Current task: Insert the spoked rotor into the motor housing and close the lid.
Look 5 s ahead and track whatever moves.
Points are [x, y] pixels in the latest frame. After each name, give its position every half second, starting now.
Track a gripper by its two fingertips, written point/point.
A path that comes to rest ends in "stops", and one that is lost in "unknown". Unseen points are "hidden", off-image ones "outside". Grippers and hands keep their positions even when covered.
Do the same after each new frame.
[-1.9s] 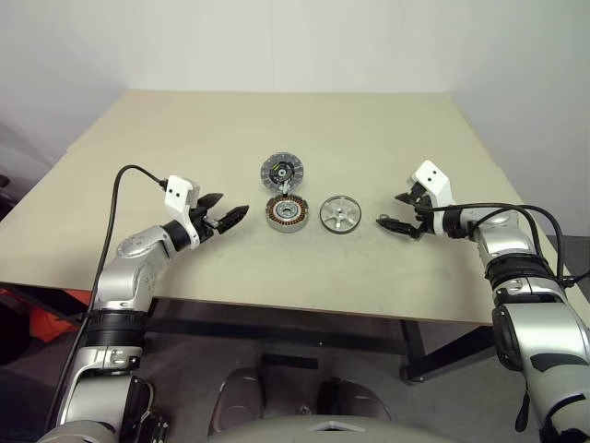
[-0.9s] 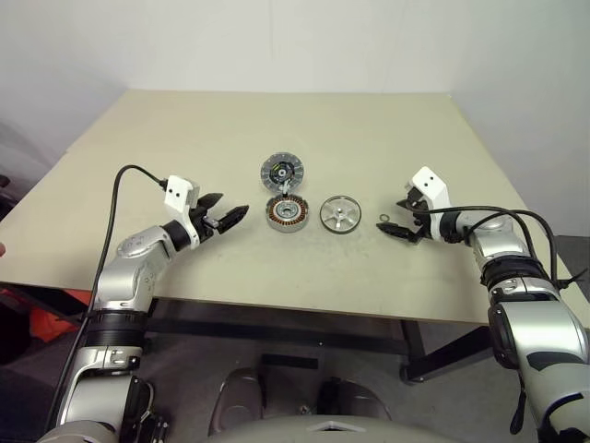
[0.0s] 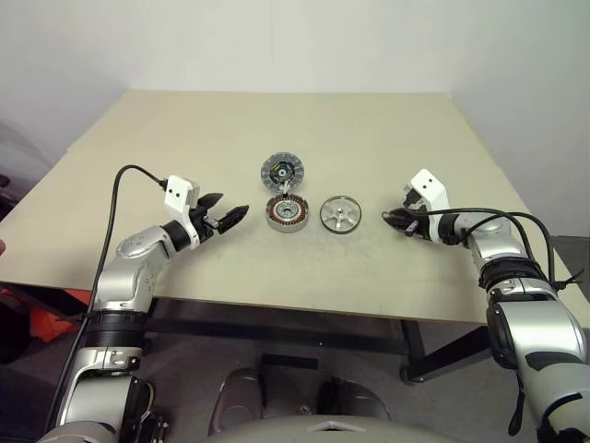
small metal ring: [385, 216] [366, 188] [309, 195] [282, 201] [277, 205] [279, 206] [279, 206] [281, 209] [281, 209] [281, 209] hidden
right gripper: [388, 212]/[383, 218] [368, 186]/[363, 192] [313, 192]/[309, 199] [285, 196]/[281, 204] [281, 200]/[276, 207] [282, 201]/[278, 208] [283, 202]/[278, 209] [288, 198]/[276, 215] [287, 195]/[277, 211] [287, 192]/[277, 207] [279, 199]/[275, 207]

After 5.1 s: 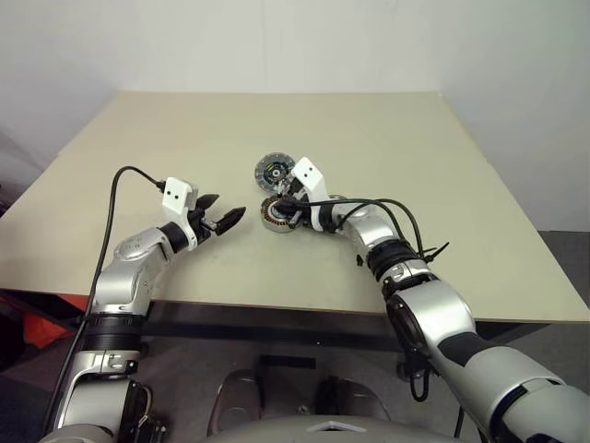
right gripper: [278, 200]/[274, 209] [274, 203]/[270, 210] [271, 198]/[273, 208] [277, 199]/[276, 208] [275, 187]/[276, 195] [276, 199]/[274, 205] [289, 179]/[288, 184] [279, 192]/[277, 197] [278, 199]/[277, 207] [274, 203]/[272, 209] [274, 191]/[272, 197]

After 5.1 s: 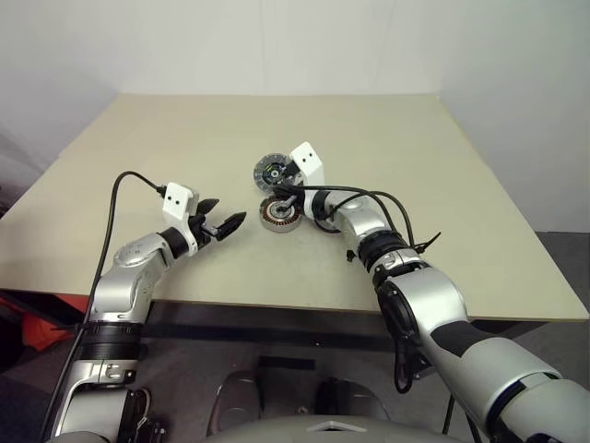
silver spoked rotor: [333, 214] [335, 214] [336, 214] [337, 214] [339, 214] [341, 214] [344, 215] [345, 215] [340, 215] [340, 212] [321, 206]
right gripper: [274, 186]/[273, 192] [320, 174]/[319, 178] [360, 219]/[360, 221] [366, 216]/[366, 219] [374, 209]/[374, 211] [372, 199]/[371, 202] [363, 195]/[362, 198] [363, 193]/[363, 196] [357, 208]/[357, 212] [346, 205]/[347, 211] [328, 199]/[330, 206]

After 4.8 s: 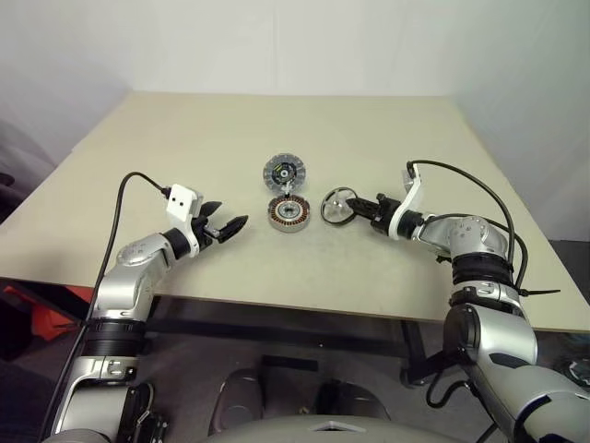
silver spoked rotor: [339, 207] [294, 205] [284, 201] [284, 202] [284, 206] [285, 207] [285, 210] stops
right gripper: [346, 199]/[348, 207] [301, 198]/[303, 206] [290, 191]/[293, 198] [289, 193]/[292, 201] [286, 190]/[295, 209] [293, 184]/[304, 202] [288, 188]/[291, 195] [281, 204]/[284, 209] [279, 182]/[280, 187] [274, 191]/[274, 226] [291, 194]/[283, 239]

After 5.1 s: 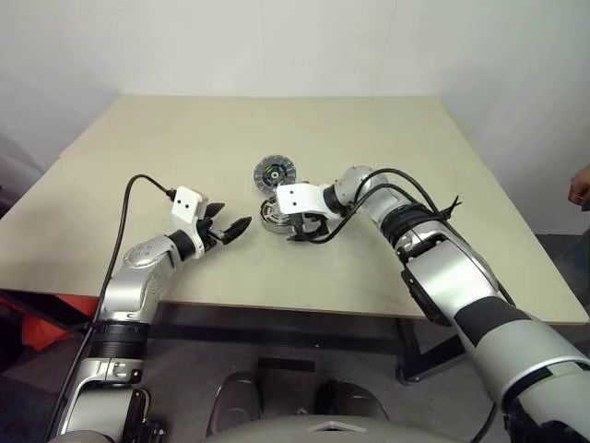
right gripper: [296, 194]/[286, 240] [312, 194]/[303, 241] [293, 198]/[301, 240] [289, 197]/[300, 237] [288, 200]/[301, 238] [286, 200]/[300, 237] [284, 198]/[296, 236] [282, 198]/[295, 235] [281, 196]/[293, 233] [279, 194]/[291, 231] [278, 191]/[289, 228]

